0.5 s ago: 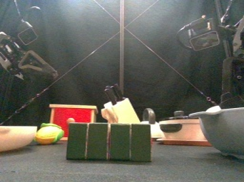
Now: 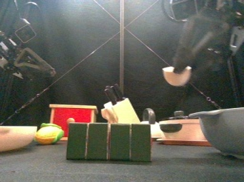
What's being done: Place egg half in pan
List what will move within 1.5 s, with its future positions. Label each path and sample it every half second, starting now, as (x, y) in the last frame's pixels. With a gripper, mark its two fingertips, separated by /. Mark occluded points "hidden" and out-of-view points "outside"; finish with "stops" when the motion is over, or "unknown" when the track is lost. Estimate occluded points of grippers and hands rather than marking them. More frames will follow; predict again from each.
white egg half: (177, 76) (87, 76) hidden hidden
right gripper: (177, 72)/(185, 84) (81, 71)/(95, 84) (50, 82)/(70, 97) (18, 93)/(45, 109)

